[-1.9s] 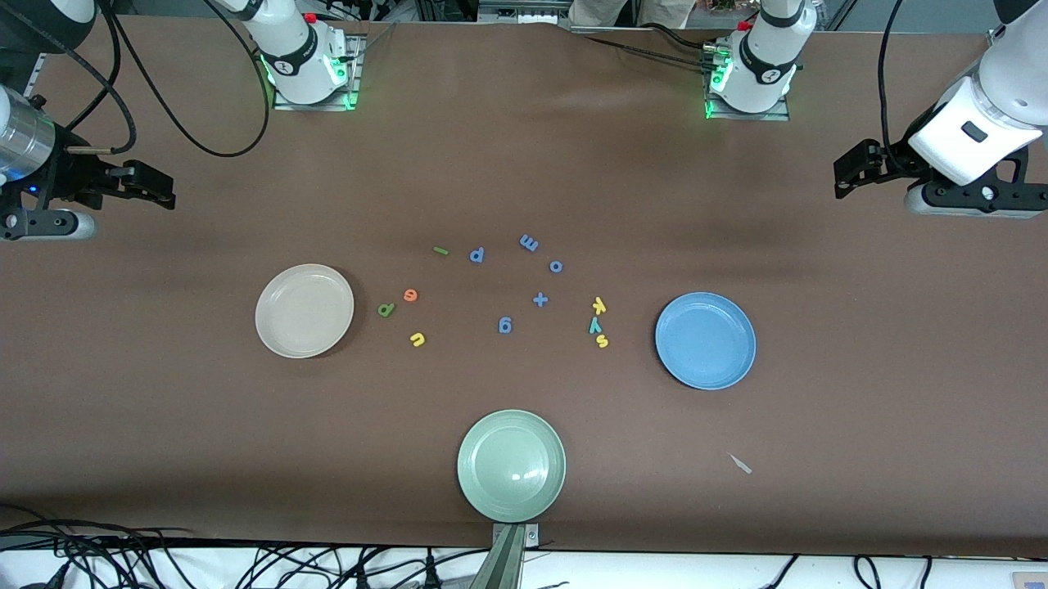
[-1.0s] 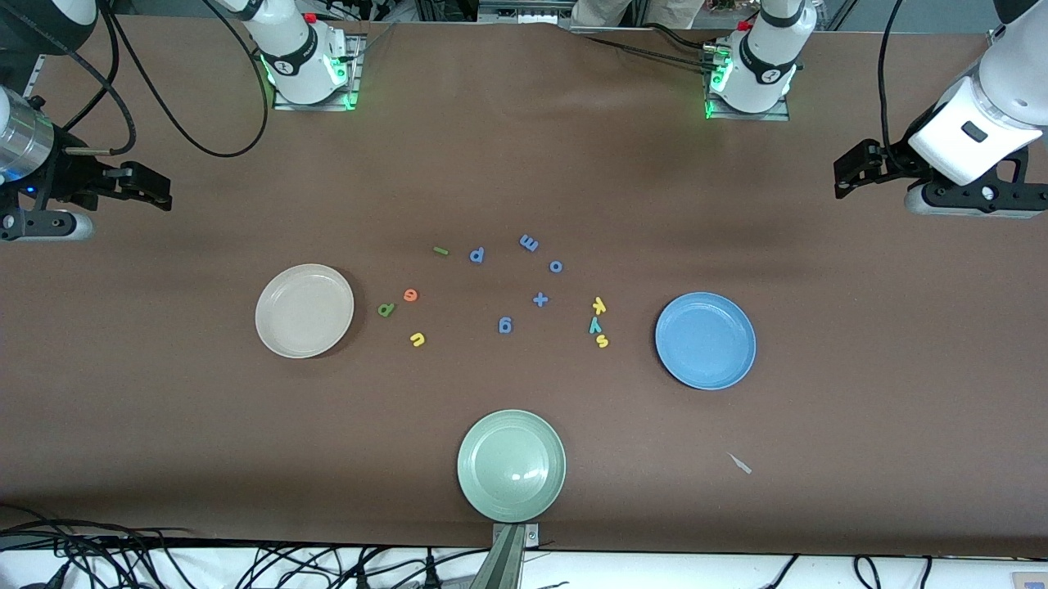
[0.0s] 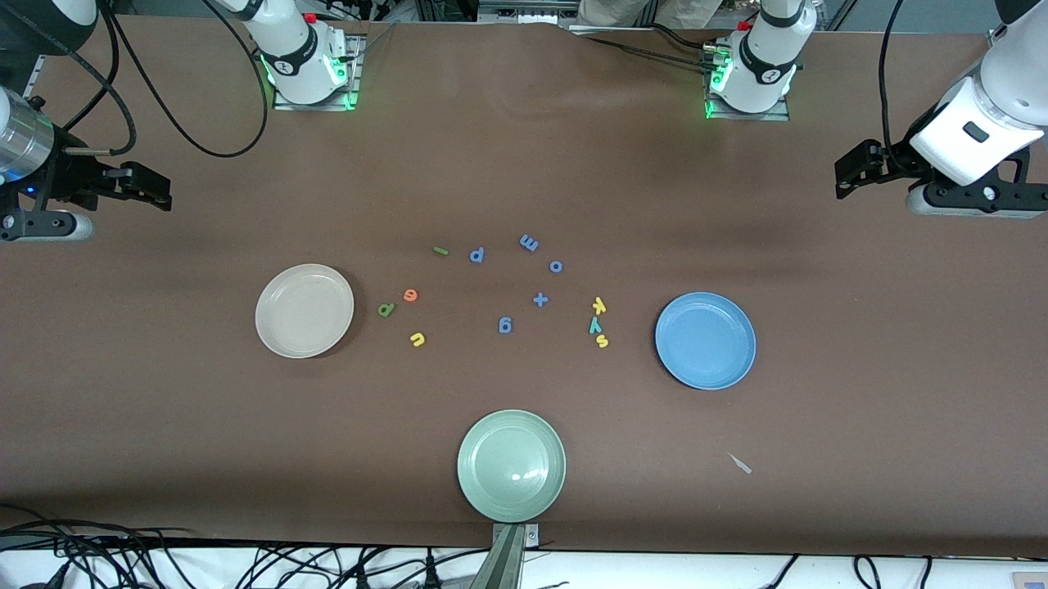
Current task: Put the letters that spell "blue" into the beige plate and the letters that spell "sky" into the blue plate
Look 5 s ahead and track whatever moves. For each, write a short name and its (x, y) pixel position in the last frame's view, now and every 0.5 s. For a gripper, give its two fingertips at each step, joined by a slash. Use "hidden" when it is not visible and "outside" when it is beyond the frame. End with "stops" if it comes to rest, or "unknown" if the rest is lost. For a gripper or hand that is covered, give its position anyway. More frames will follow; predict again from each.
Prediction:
robot's left gripper: (839, 193)/(906, 196) (839, 193)/(906, 196) (839, 193)/(906, 196) (839, 193)/(906, 196) (839, 193)/(906, 196) (836, 195)/(902, 198) (806, 206)/(869, 211) (685, 251)/(736, 263) (603, 277)/(649, 279) (581, 308)/(624, 311) (575, 326)/(615, 330)
robot's right gripper: (100, 205)/(167, 205) (100, 205)/(167, 205) (100, 205)/(167, 205) (90, 243)/(155, 245) (166, 282)/(224, 280) (281, 300)/(332, 303) (329, 321)/(373, 331) (367, 306)/(404, 323) (368, 296)/(403, 313) (372, 300)/(396, 312) (378, 305)/(388, 310)

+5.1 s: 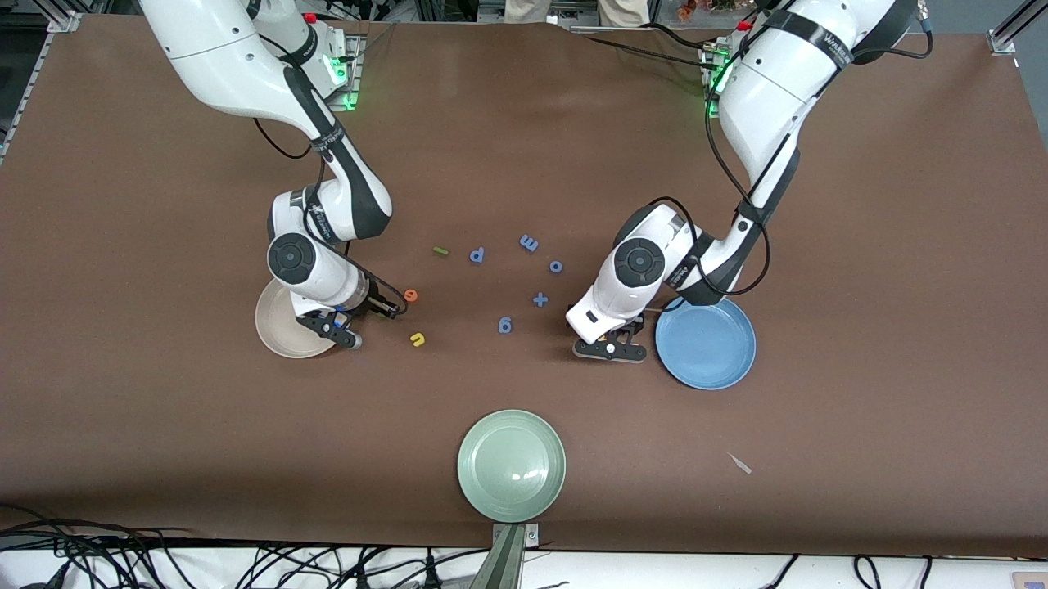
green letter b: (387, 309) hidden hidden (331, 317) hidden hidden (331, 317) stops
robot's left gripper: (578, 328)/(613, 332) (583, 328)/(606, 331) (589, 329)/(601, 330) (628, 320)/(640, 321) (682, 332)/(695, 335) (631, 315)/(674, 317) (578, 301)/(620, 293) (583, 304)/(611, 299) (591, 305)/(602, 303) (633, 314)/(644, 312) (699, 315)/(711, 315)
robot's right gripper: (379, 306)/(389, 311) (358, 304)/(369, 309) (326, 303)/(339, 307) (338, 297)/(358, 306) (400, 290)/(418, 301) (405, 290)/(423, 301) (401, 289)/(419, 299) (405, 291)/(415, 297) (377, 299)/(388, 304) (313, 302)/(328, 306) (315, 301)/(340, 310)

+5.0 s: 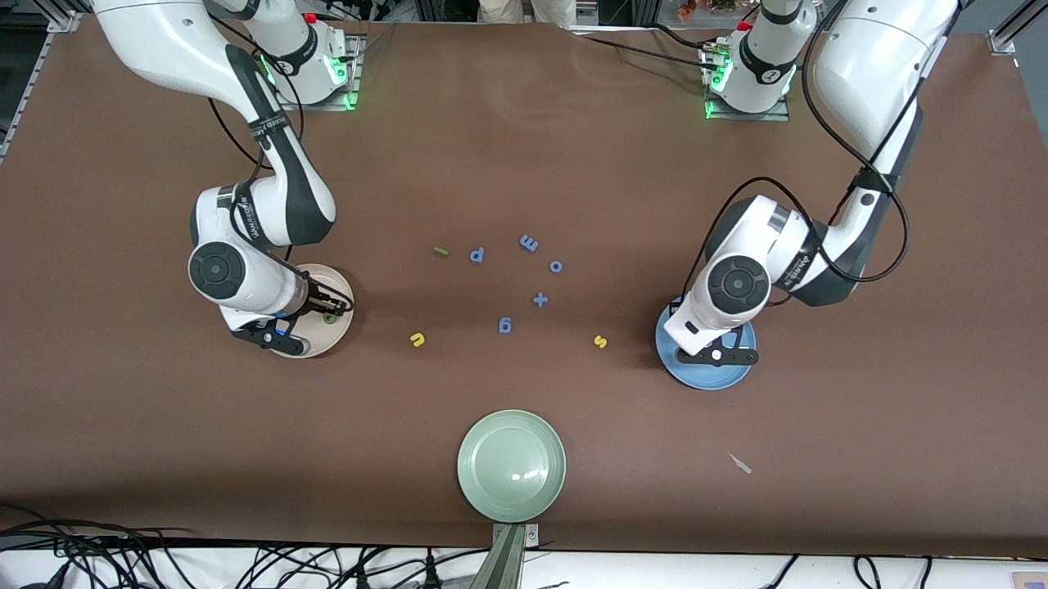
yellow letter u: (418, 339) (418, 339) (418, 339) hidden hidden hidden hidden hidden (334, 290) stops
yellow letter s: (601, 342) (601, 342) (601, 342) hidden hidden hidden hidden hidden hidden hidden (730, 350)
robot's left gripper: (696, 316)/(708, 316) (708, 313)/(730, 315) (640, 314)/(687, 323) (592, 339)/(636, 334) (585, 344)/(621, 322) (585, 350)/(611, 331) (594, 345)/(602, 339) (631, 334)/(641, 329) (712, 340)/(724, 338) (696, 325)/(741, 320) (708, 275)/(769, 270)
robot's right gripper: (313, 300)/(338, 309) (368, 316)/(391, 328) (398, 332)/(418, 346) (408, 331)/(428, 345) (413, 336)/(425, 344) (382, 334)/(393, 339) (324, 292)/(337, 296) (344, 277)/(366, 288) (404, 258)/(423, 272) (435, 248)/(451, 265) (436, 240)/(450, 256)

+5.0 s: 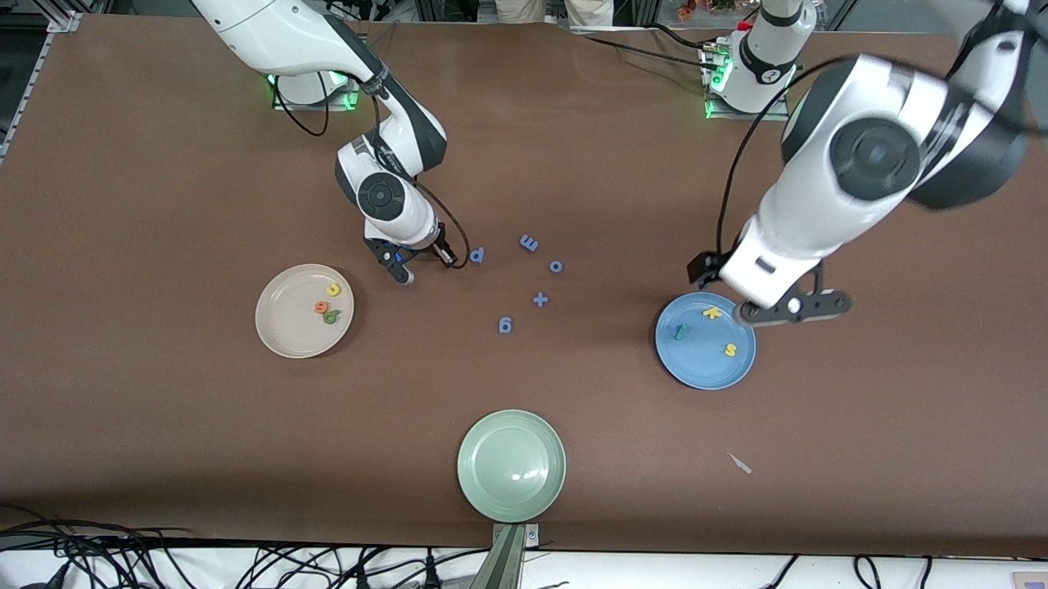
green letter l: hidden hidden hidden (425, 256) (392, 263) (346, 276) (297, 297) stops
robot's left gripper: (703, 281)/(763, 275) (810, 230)/(878, 233) (836, 219)/(901, 223) (833, 210)/(899, 214) stops
robot's right gripper: (435, 240)/(450, 257) (438, 241)/(448, 253) (439, 245)/(445, 250) (438, 246)/(441, 249) (417, 247)/(420, 250) (349, 269)/(353, 271) (295, 284)/(304, 287) (282, 279)/(300, 287) (234, 248)/(265, 254) (155, 222)/(209, 219) (126, 206)/(190, 203)

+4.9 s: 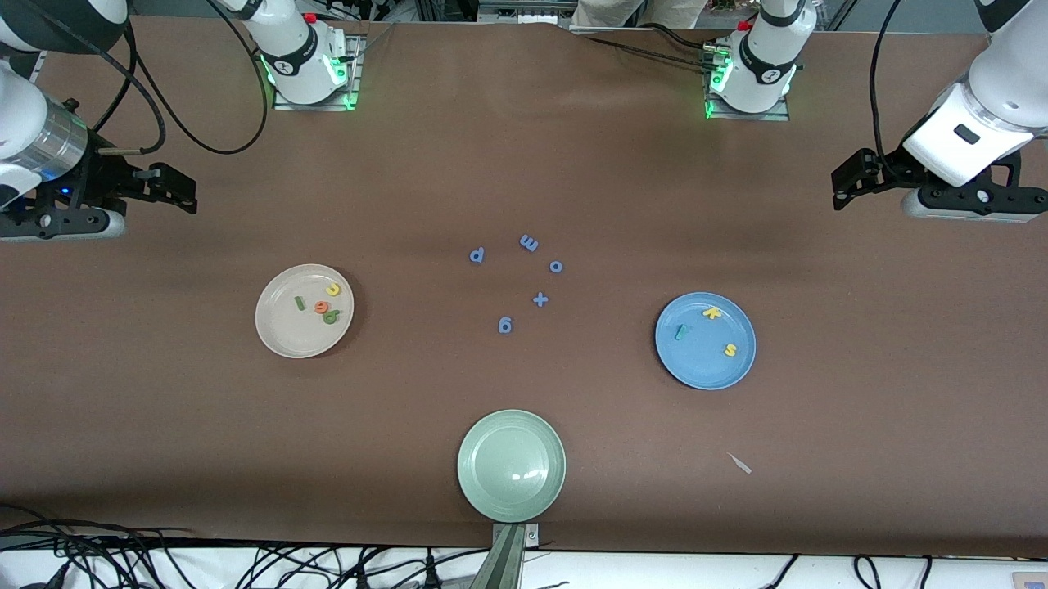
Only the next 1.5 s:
robot's right gripper: (128, 211)/(192, 208) (113, 196)/(178, 194) stops

